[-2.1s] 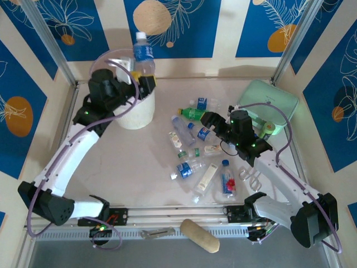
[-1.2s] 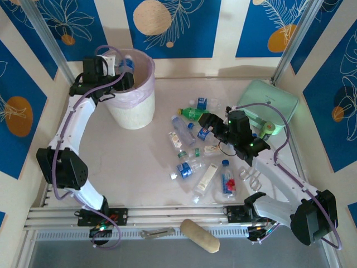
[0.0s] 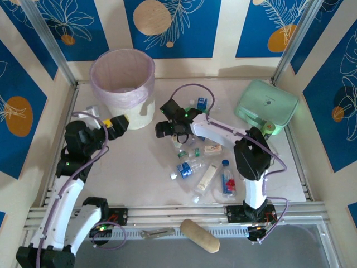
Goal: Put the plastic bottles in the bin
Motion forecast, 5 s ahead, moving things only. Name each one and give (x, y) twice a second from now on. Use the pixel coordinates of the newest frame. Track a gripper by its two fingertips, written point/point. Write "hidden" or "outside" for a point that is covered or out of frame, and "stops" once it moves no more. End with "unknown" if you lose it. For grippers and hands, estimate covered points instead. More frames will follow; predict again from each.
small clear bottle with green neck band: (178, 145) (178, 145) (176, 146) (176, 143) (185, 136) (190, 134) (189, 134) (188, 134) (188, 134) (182, 132) (163, 100)
robot's left gripper: (109, 119)/(124, 113) (115, 129)/(127, 122) (116, 128)/(128, 121) (121, 129)/(132, 123) (153, 130)/(167, 131) (180, 138)/(193, 143) (187, 136)/(198, 140) (183, 132)/(196, 136) (184, 131)/(193, 135) (179, 134)/(188, 137) (161, 104)/(172, 107)
robot's right gripper: (164, 130)/(181, 128) (167, 137)/(183, 133) (167, 139)/(180, 135) (168, 136)/(178, 133) (185, 116)/(195, 119) (192, 112)/(201, 117) (188, 114)/(196, 118) (185, 115)/(194, 119) (183, 114)/(194, 120) (195, 108)/(207, 117) (207, 114)/(220, 124)

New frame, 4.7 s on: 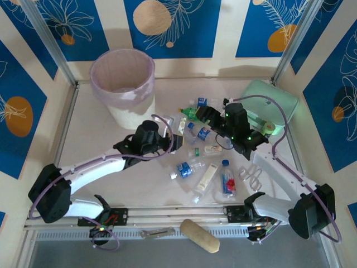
small clear bottle with green neck band: (178, 131) (152, 79) (122, 51) (126, 68) (127, 88) stops
unlabelled clear bottle with white cap: (183, 130) (183, 130) (183, 130) (183, 130) (183, 130) (183, 130) (183, 130) (183, 130) (183, 129) (182, 126) (182, 123)
robot's left gripper: (173, 131)/(183, 135) (146, 81)/(159, 85) (116, 53)/(130, 55) (118, 69)/(132, 70) (114, 68)/(135, 69) (121, 85)/(138, 83) (117, 121)/(132, 117) (121, 131)/(135, 124) (122, 131)/(135, 125) (123, 132)/(135, 125) (130, 133)/(143, 127)
robot's right gripper: (202, 109)/(214, 118) (207, 115)/(220, 126) (206, 116)/(220, 127) (208, 117)/(222, 128) (207, 118)/(222, 128) (194, 115)/(211, 121) (168, 127)/(186, 123) (171, 126)/(185, 116) (172, 129)/(183, 119) (172, 127)/(179, 121) (170, 119)/(178, 115)

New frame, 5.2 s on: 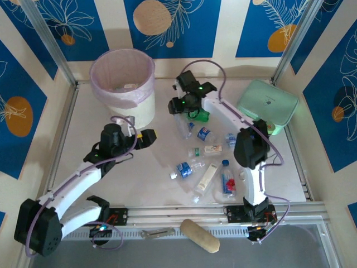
unlabelled clear bottle with white cap: (181, 121) (185, 120) (183, 121) (182, 123) (178, 121) (164, 104) (140, 70) (128, 62) (134, 75) (139, 81) (139, 81)
robot's left gripper: (143, 134)/(156, 130) (171, 133)/(184, 133) (183, 131)/(194, 132) (185, 130)/(191, 130) (183, 130)/(189, 131) (167, 103)/(175, 104) (137, 61)/(147, 62) (121, 73)/(131, 74) (116, 76)/(135, 77) (121, 79)/(139, 81) (164, 129)/(177, 135)
robot's right gripper: (175, 109)/(184, 108) (184, 107)/(192, 109) (182, 104)/(190, 108) (182, 108)/(190, 111) (188, 105)/(201, 112) (204, 111)/(217, 121) (201, 111)/(215, 121) (199, 113)/(213, 122) (198, 115)/(212, 124) (199, 116)/(214, 125) (221, 119)/(235, 131)

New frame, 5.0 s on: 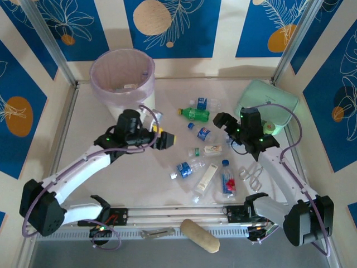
clear bottle with blue label and white cap: (189, 169) (189, 169) (189, 169) (189, 169) (187, 167) (185, 164) (170, 130) (145, 87) (122, 66) (120, 78) hidden
robot's left gripper: (163, 128)/(176, 135) (181, 155)/(193, 168) (183, 162)/(193, 177) (183, 160)/(192, 174) (184, 162)/(192, 174) (183, 157)/(190, 168) (173, 132)/(182, 142) (137, 68)/(153, 75) (110, 61)/(126, 64) (111, 66)/(129, 68) (109, 63)/(131, 64)
robot's right gripper: (221, 119)/(235, 131) (230, 123)/(242, 137) (228, 122)/(239, 137) (227, 122)/(238, 136) (227, 122)/(238, 136) (226, 122)/(237, 136) (220, 123)/(232, 136) (214, 126)/(227, 138) (214, 124)/(227, 136) stops

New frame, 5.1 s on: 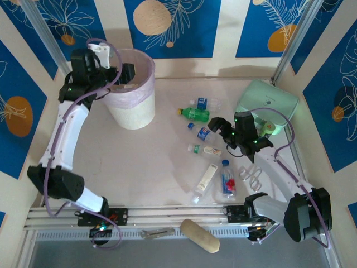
square clear bottle with long white label: (206, 181) (206, 181) (206, 181) (204, 181) (200, 180) (198, 156) (192, 130) (186, 132) (185, 132) (180, 120) (165, 93)
robot's left gripper: (111, 64)/(132, 65) (150, 111)/(167, 115) (152, 128)/(167, 130) (153, 129)/(168, 131) (152, 128)/(167, 130) (156, 132)/(171, 133) (178, 139)/(191, 142) (185, 138)/(195, 141) (187, 138)/(194, 140) (180, 137)/(188, 139) (168, 89)/(178, 95)
robot's right gripper: (214, 123)/(228, 135) (205, 140)/(223, 148) (205, 161)/(223, 169) (200, 164)/(216, 172) (200, 166)/(210, 171) (197, 141)/(206, 145) (193, 118)/(201, 122) (186, 120)/(194, 124) (184, 120)/(194, 125) (197, 112)/(207, 122) (208, 118)/(218, 129)

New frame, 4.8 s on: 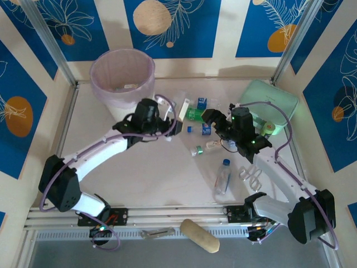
square clear bottle with long white label: (177, 113) (147, 62) (129, 55) (125, 69) (123, 82) stops
blue-capped bottle with red flower label: (223, 178) (223, 178) (223, 178) (223, 178) (223, 178) (223, 178) (223, 178) (223, 178) (221, 177) (218, 165) (215, 149)
robot's left gripper: (174, 117)/(183, 122) (145, 62)/(157, 69) (119, 57)/(131, 63) (118, 66)/(130, 70) (113, 66)/(133, 72) (117, 66)/(139, 69) (167, 115)/(183, 119) (186, 133)/(200, 135) (184, 133)/(199, 135) (182, 132)/(197, 134) (190, 137)/(203, 141)
robot's right gripper: (207, 113)/(217, 124) (208, 120)/(219, 131) (212, 120)/(222, 131) (217, 121)/(227, 132) (217, 121)/(227, 132) (216, 131)/(229, 141) (221, 153)/(237, 162) (221, 165)/(238, 171) (220, 170)/(231, 174) (217, 160)/(227, 164) (212, 124)/(220, 129)

